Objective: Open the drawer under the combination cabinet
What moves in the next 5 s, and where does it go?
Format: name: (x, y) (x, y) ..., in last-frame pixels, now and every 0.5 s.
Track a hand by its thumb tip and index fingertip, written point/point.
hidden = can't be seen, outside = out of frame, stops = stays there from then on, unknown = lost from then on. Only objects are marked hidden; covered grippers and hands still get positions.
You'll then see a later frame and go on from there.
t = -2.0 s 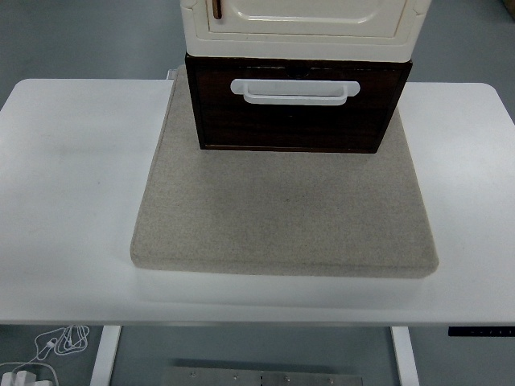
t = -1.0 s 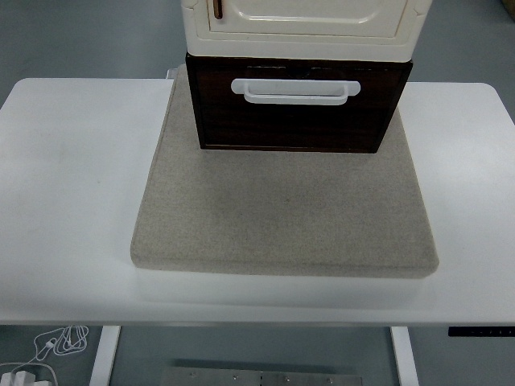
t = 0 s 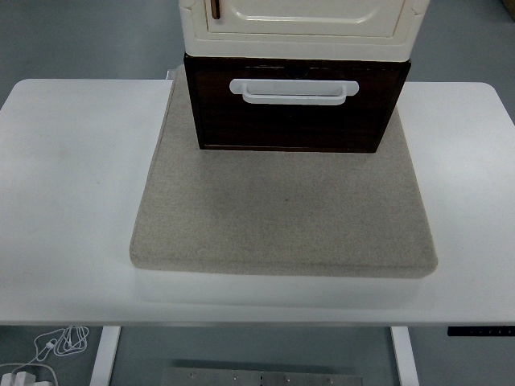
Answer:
black and white robot hand: outside outside (117, 6)/(113, 0) (124, 50)/(138, 7) (136, 105)/(172, 40) (181, 128)/(231, 62) (238, 119)/(289, 57) (274, 127)/(322, 68) (283, 127)/(327, 69) (284, 131)/(323, 74) (281, 135)/(319, 81)

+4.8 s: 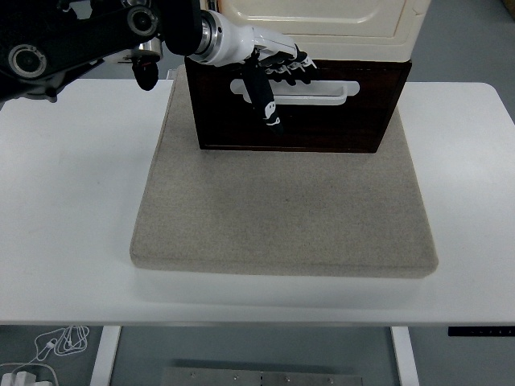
dark wooden drawer with white handle: (296, 90) (296, 90) (296, 90) (296, 90) (297, 92) (298, 95) (298, 99) (299, 103) (300, 106) stops
black and white robot hand: (281, 133)/(319, 79) (282, 137)/(319, 84) (274, 134)/(309, 81) (277, 143)/(312, 93) (283, 149)/(319, 99) (286, 155)/(325, 105) (286, 163)/(329, 114) (287, 174)/(334, 124) (288, 181)/(339, 132) (287, 183)/(340, 133) (287, 178)/(340, 127)

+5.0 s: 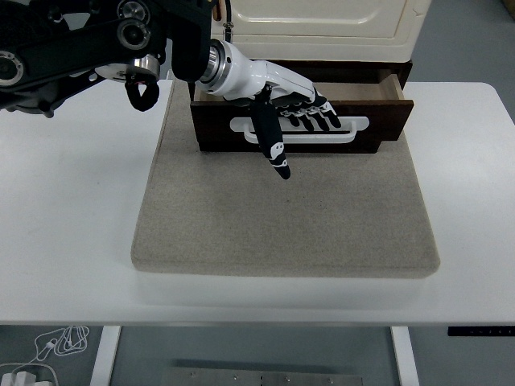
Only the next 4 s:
black and white robot hand: (287, 178)/(340, 127) (285, 182)/(338, 133) (284, 188)/(339, 138) (299, 176)/(361, 123) outside outside outside outside outside

